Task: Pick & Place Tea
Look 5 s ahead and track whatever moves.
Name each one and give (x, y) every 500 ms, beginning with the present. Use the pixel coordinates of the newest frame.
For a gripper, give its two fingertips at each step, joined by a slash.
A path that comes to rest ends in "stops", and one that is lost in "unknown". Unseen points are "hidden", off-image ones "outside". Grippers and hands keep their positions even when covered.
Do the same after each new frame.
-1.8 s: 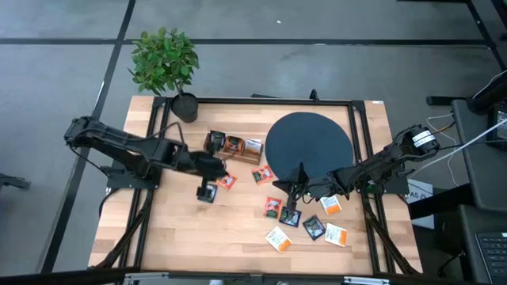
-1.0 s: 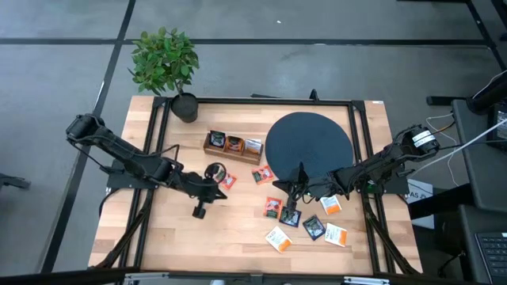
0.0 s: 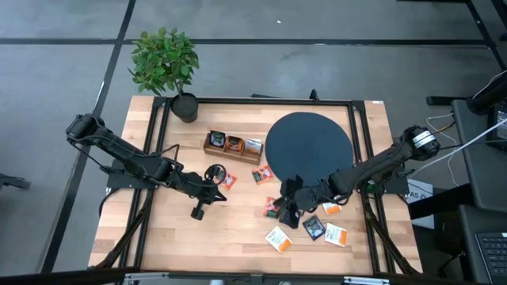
white and orange tea packet: (279, 239) (279, 239) (279, 239) (279, 238) (278, 237) (278, 237) (278, 237) (276, 236) (272, 231) (268, 226) (264, 221)
robot's left gripper: (227, 200)/(227, 200) (227, 199)/(227, 199) (233, 206)/(233, 206) (237, 209)/(237, 209) (238, 208)/(238, 209) (238, 208)/(238, 209) (238, 208)/(238, 209) (243, 202)/(243, 203) (247, 204)/(247, 211) (252, 212)/(253, 219) (254, 211)/(256, 218)
robot's right gripper: (273, 204)/(273, 204) (282, 227)/(282, 227) (285, 246)/(285, 245) (285, 248)/(285, 248) (283, 248)/(283, 248) (283, 245)/(283, 245) (282, 245)/(283, 245) (282, 244)/(282, 243) (275, 234)/(276, 234) (271, 228)/(271, 228) (269, 227)/(269, 227)

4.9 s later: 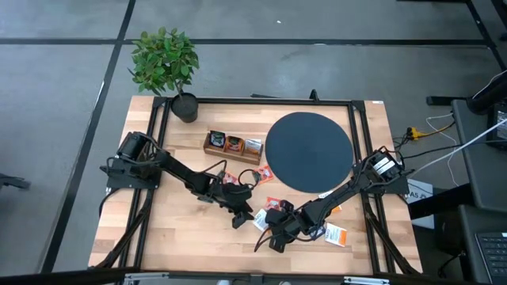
white and orange tea packet: (265, 222) (263, 220) (261, 217) (260, 216) (259, 215) (258, 214) (254, 214) (243, 195) (237, 165) (240, 154) (246, 148)
robot's left gripper: (253, 212)/(254, 219) (253, 209)/(255, 216) (250, 208)/(253, 215) (251, 210)/(253, 216) (251, 210)/(253, 214) (252, 212)/(252, 212) (250, 212)/(250, 212) (237, 195)/(237, 195) (231, 162)/(231, 162) (234, 153)/(234, 153) (241, 147)/(241, 147)
robot's right gripper: (269, 227)/(269, 227) (268, 226)/(268, 226) (266, 223)/(266, 223) (264, 219)/(264, 219) (262, 218)/(263, 218) (264, 219)/(264, 219) (267, 219)/(268, 218) (271, 212)/(271, 212) (274, 203)/(274, 202) (274, 199)/(274, 197) (272, 195)/(272, 194)

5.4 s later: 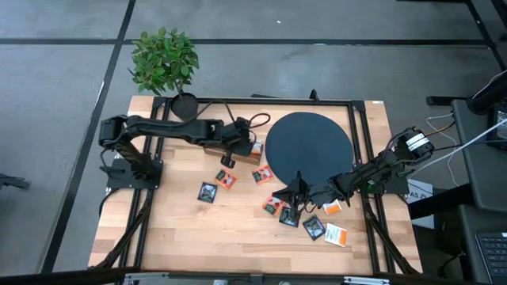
robot's left gripper: (248, 145)/(248, 145) (247, 144)/(247, 144) (247, 146)/(247, 146) (248, 146)/(248, 146) (249, 145)/(248, 147) (249, 138)/(247, 142) (252, 131)/(250, 134) (232, 129)/(232, 131) (218, 155)/(218, 155) (221, 178)/(221, 178) (224, 181)/(224, 182)
robot's right gripper: (272, 195)/(273, 194) (273, 196)/(274, 194) (273, 196)/(274, 194) (274, 196)/(274, 195) (273, 196)/(274, 195) (273, 196)/(274, 195) (273, 196)/(273, 195) (273, 196)/(273, 195) (273, 196)/(273, 195) (273, 197)/(273, 196) (283, 200)/(283, 199)

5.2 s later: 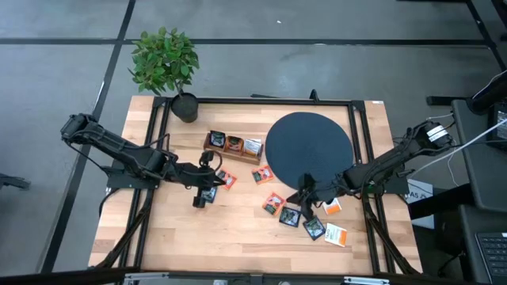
black tea packet: (290, 217) (290, 217) (290, 217) (288, 217) (284, 217) (275, 216) (273, 214) (272, 211) (270, 208) stops
robot's left gripper: (226, 183)/(226, 184) (238, 191)/(238, 191) (254, 202)/(254, 203) (254, 207)/(254, 207) (257, 201)/(258, 204) (260, 206)/(261, 212) (263, 212)/(265, 218) (262, 210)/(265, 216) (263, 209)/(266, 215) (265, 211)/(266, 213) (264, 216)/(264, 216)
robot's right gripper: (287, 201)/(287, 201) (298, 219)/(298, 218) (297, 222)/(297, 222) (297, 222)/(297, 222) (293, 223)/(293, 223) (283, 222)/(283, 222) (281, 219)/(281, 219) stops

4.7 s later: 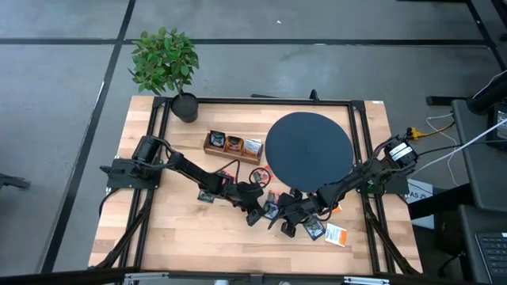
black tea packet: (270, 210) (264, 208) (239, 179) (228, 162) (220, 147) (216, 138) (216, 138) (216, 138) hidden hidden hidden
robot's left gripper: (265, 214)/(265, 214) (260, 211)/(260, 211) (233, 182)/(233, 182) (212, 157)/(212, 158) (207, 142)/(207, 142) (205, 142)/(205, 142) (210, 135)/(210, 135) (208, 135)/(208, 135) (208, 136)/(208, 137) stops
robot's right gripper: (277, 216)/(277, 216) (281, 212)/(281, 212) (282, 203)/(282, 203) (282, 196)/(282, 196) (281, 192)/(281, 192) (279, 185)/(279, 185) stops

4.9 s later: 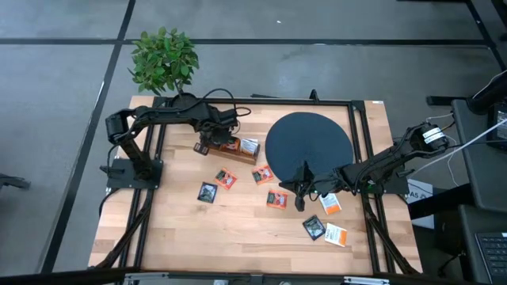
robot's left gripper: (211, 136)/(211, 137) (211, 132)/(209, 137) (211, 122)/(209, 126) (223, 140)/(223, 140) (246, 173)/(246, 174) (251, 182)/(251, 183) (255, 187)/(255, 190) (257, 185)/(258, 191) (257, 187)/(260, 193) (260, 193)/(263, 199) (263, 195)/(267, 200)
robot's right gripper: (279, 185)/(279, 185) (279, 185)/(279, 185) (279, 185)/(279, 185) (279, 186)/(279, 186) (284, 193)/(284, 193) (284, 197)/(284, 197) (285, 202)/(285, 202) (281, 203)/(281, 203) stops

